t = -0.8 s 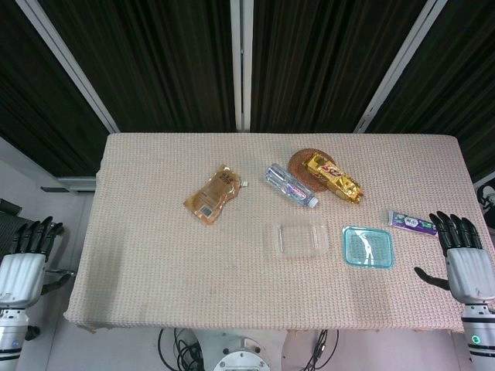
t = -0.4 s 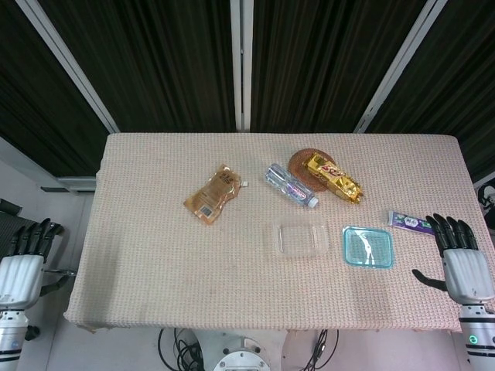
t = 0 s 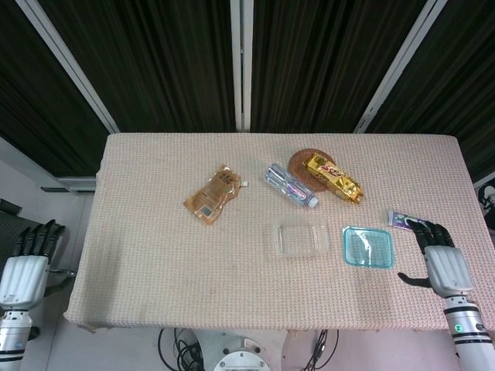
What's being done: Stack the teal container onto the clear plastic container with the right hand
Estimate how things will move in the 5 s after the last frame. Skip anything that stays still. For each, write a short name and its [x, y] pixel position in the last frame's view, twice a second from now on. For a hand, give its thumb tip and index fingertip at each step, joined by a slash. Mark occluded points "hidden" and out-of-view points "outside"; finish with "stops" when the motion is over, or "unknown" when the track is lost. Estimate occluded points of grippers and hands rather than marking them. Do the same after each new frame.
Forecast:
teal plastic container lid: [368, 247] [368, 247] [368, 247] [369, 245] [367, 243] [330, 236] [306, 234] [301, 235] stops
right robot hand: [398, 274]/[407, 220] [368, 270]/[368, 221] [358, 268]/[355, 221] [359, 267]/[357, 219] [360, 266]/[352, 213] [324, 260]/[314, 208] [300, 257]/[289, 206] [293, 258]/[284, 208] stops

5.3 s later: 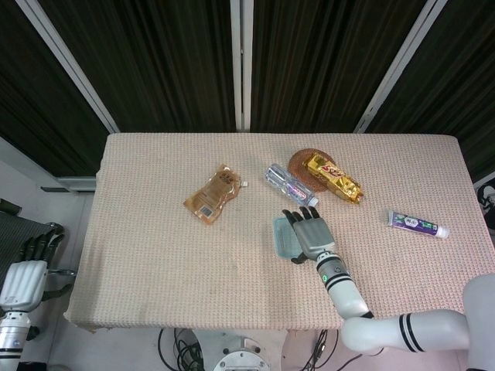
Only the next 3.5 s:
right robot hand: [292, 260]/[282, 210] [294, 263]/[282, 213] [291, 261]/[277, 211] [285, 262]/[269, 212] [285, 268]/[266, 220] [293, 281]/[272, 233] [298, 291]/[276, 242] [321, 274]/[309, 222]

